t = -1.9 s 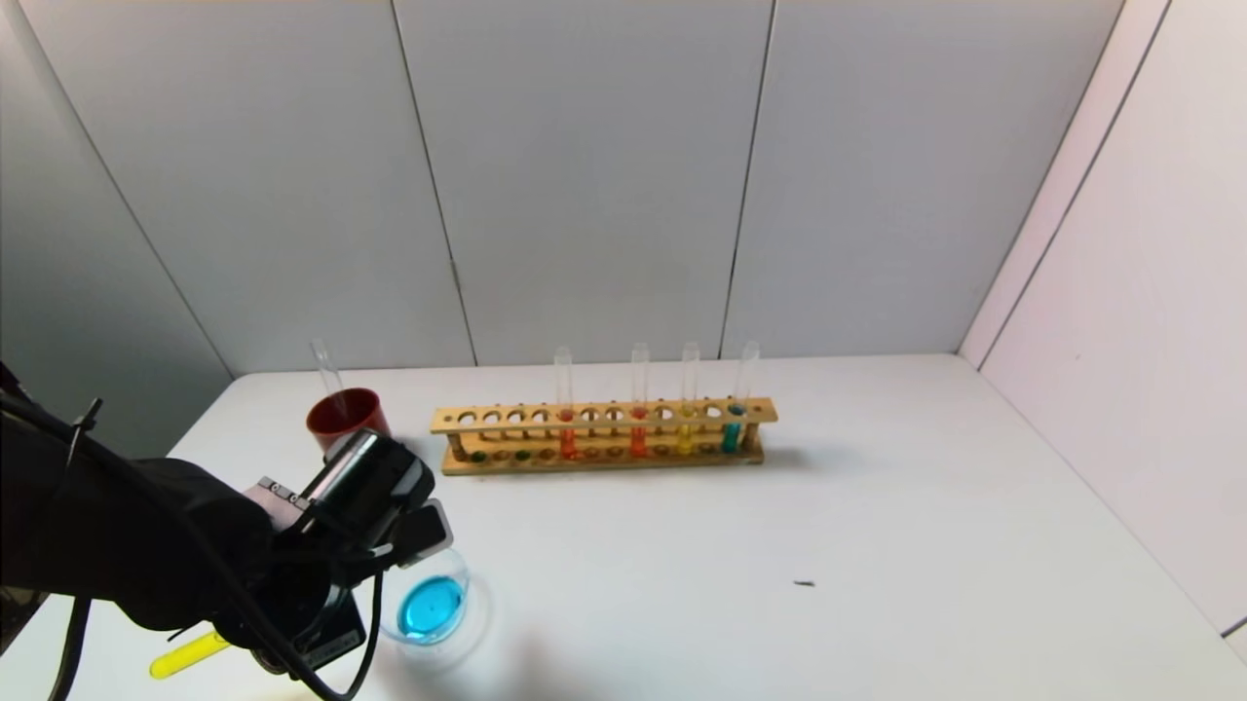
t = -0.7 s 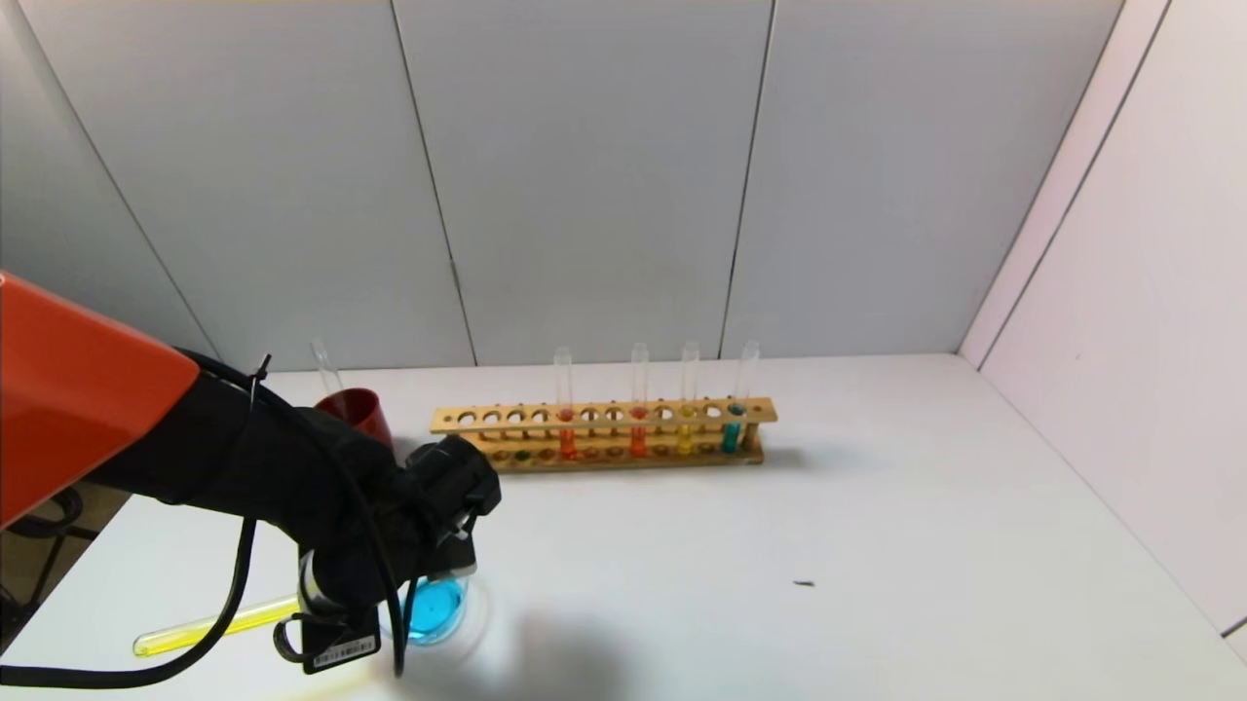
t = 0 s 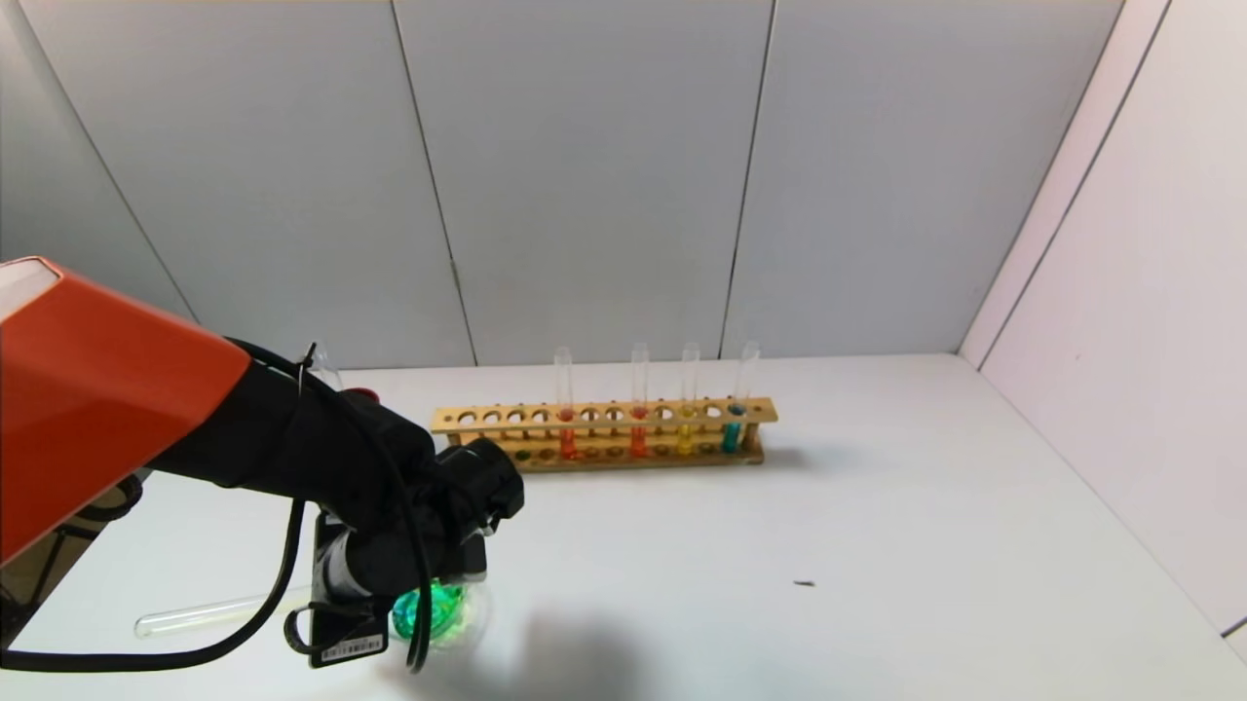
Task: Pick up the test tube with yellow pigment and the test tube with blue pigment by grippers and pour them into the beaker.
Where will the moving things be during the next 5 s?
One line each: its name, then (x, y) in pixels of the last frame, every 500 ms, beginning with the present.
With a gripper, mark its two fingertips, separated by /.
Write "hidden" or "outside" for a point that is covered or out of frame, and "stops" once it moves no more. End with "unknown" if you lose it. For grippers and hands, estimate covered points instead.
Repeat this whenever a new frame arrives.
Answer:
test tube with yellow pigment: (277, 606) (275, 598) (277, 598) (280, 598) (271, 600) (260, 598) (279, 573) (322, 499) (326, 420) (329, 344) (336, 336)
robot's left gripper: (342, 572)/(342, 592) (339, 572)/(337, 592) (339, 574)/(337, 595) (345, 574)/(343, 594) (334, 576)/(331, 597) (329, 565)/(330, 585) (349, 509)/(360, 523) (363, 428)/(378, 437) (343, 351)/(359, 357) (334, 288)/(351, 291) (335, 274)/(350, 276)

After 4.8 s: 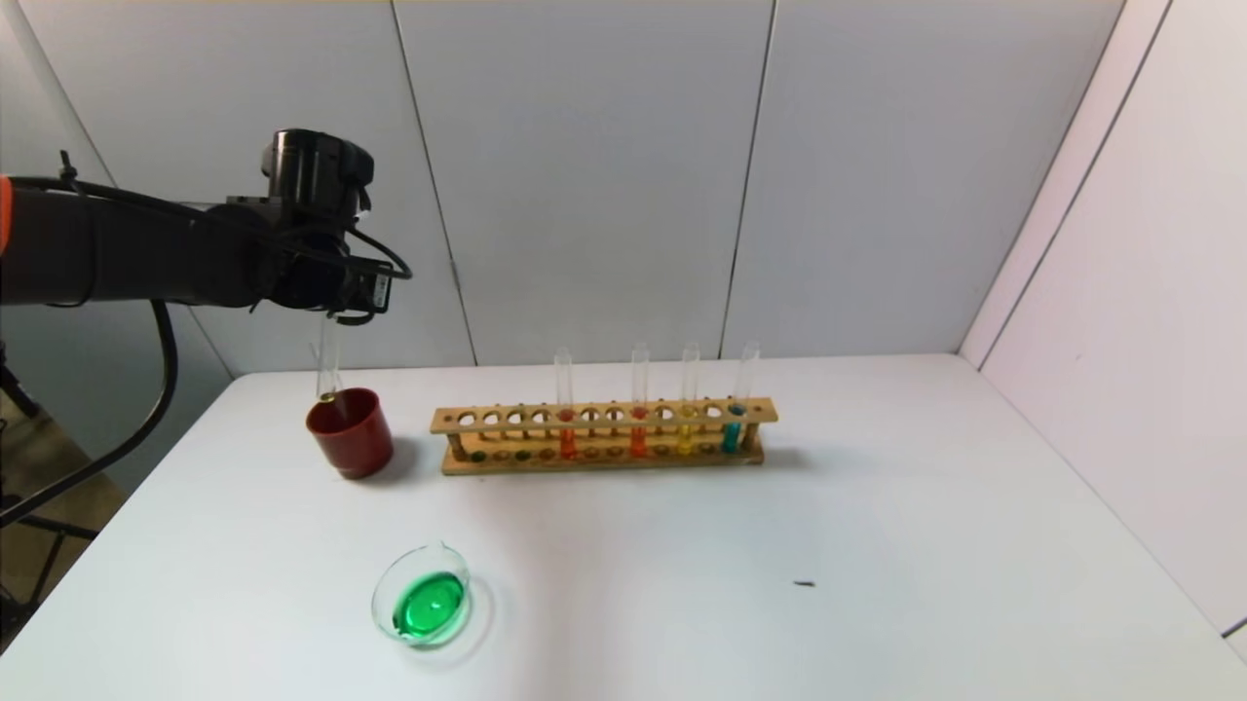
test tube with yellow pigment: (329, 321) (347, 357) (357, 379) (360, 387) (364, 396) stops
robot's left gripper: (334, 272)/(351, 274) (348, 290)/(363, 291) (356, 325)/(370, 326) (346, 336)/(377, 337) (308, 302)/(396, 305) (198, 287)/(321, 289) outside/(110, 344) outside outside outside outside

